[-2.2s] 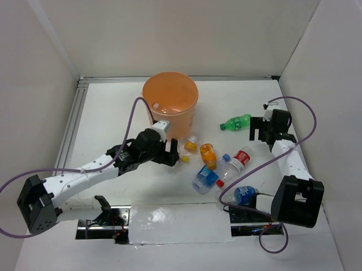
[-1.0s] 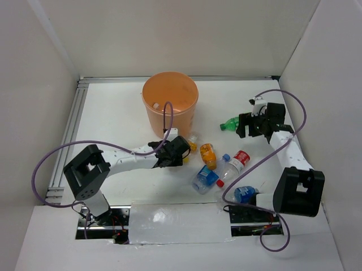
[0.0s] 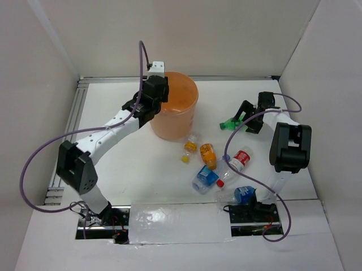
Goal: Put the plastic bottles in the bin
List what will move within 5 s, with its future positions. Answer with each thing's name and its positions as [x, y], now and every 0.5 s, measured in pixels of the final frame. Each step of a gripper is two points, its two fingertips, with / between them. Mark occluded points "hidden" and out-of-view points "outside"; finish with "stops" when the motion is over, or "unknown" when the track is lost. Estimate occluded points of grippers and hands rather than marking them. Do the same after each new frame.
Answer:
green bottle: [236, 123] [238, 117] [245, 109] [248, 108] [250, 107] [253, 106] [236, 85] [194, 72] hidden hidden hidden
robot's left gripper: [152, 90]/[163, 90] [163, 94]/[184, 99] [176, 146]/[193, 156] [180, 145]/[198, 153] [178, 146]/[195, 154] [175, 148]/[192, 156] [175, 149]/[192, 158] [176, 155]/[192, 163] [174, 156]/[190, 163] [184, 153]/[191, 156] [187, 110]/[196, 113]
robot's right gripper: [233, 121]/[246, 130] [234, 115]/[245, 125] [241, 115]/[242, 116] [245, 122]/[255, 129] [246, 108]/[258, 118] [248, 105]/[254, 111] [239, 102]/[246, 105] [190, 74]/[195, 65] [176, 91]/[184, 79] [219, 115]/[231, 107] [229, 140]/[239, 134]

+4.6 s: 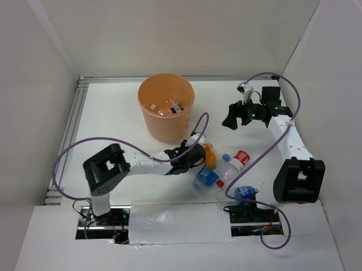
orange bottle: [209, 156] [208, 156] [208, 156] [215, 126] [211, 95] [175, 110] [171, 111] hidden hidden hidden hidden
blue-label bottle with blue cap: [210, 174] [210, 174] [210, 174] [215, 175] [220, 175] [221, 176] [224, 174] [202, 109] [182, 95] [168, 106] [168, 104]
red-label bottle with red cap: [235, 167] [235, 167] [235, 167] [239, 168] [243, 171] [242, 171] [249, 171] [249, 171] [249, 171] [249, 170] [238, 135]
robot's left gripper: [184, 154]/[191, 157] [179, 102]/[189, 104] [156, 101]/[177, 104] [175, 132]/[194, 145] [191, 166]/[204, 182] [207, 171]/[219, 187] [219, 177]/[223, 181] [209, 137]/[209, 137] [165, 91]/[170, 93] [172, 98]/[191, 109] [193, 157]/[204, 175]
robot's right gripper: [223, 123]/[235, 116] [225, 142]/[235, 135] [207, 152]/[217, 145] [206, 153]/[212, 149] [212, 81]/[218, 72] [172, 91]/[179, 78] [220, 104]/[233, 96] [256, 126]/[266, 119] [254, 165]/[257, 147] [251, 176]/[249, 158] [243, 171]/[241, 163]

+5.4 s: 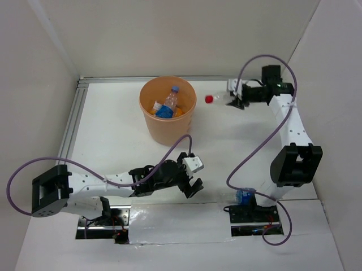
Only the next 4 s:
red-label bottle with red cap: [227, 99] [169, 86] [164, 109] [164, 110] stops
blue-label bottle with white cap: [239, 196] [239, 196] [239, 196] [243, 194] [232, 163] [200, 110] [177, 97] [177, 101] [181, 96]
robot's left gripper: [193, 169]/[203, 187] [192, 174]/[202, 191] [214, 182]/[220, 200] [224, 185]/[228, 203] [223, 179]/[228, 192] [177, 115]/[190, 126] [154, 98]/[173, 106] [143, 99]/[165, 106] [125, 142]/[144, 146]
robot's right gripper: [225, 104]/[226, 94] [162, 95]/[164, 78] [218, 95]/[228, 84] [231, 125]/[240, 116] [251, 125]/[257, 121] [264, 126]/[268, 124] [256, 135]/[268, 128] [255, 140]/[267, 133] [259, 141]/[274, 138]

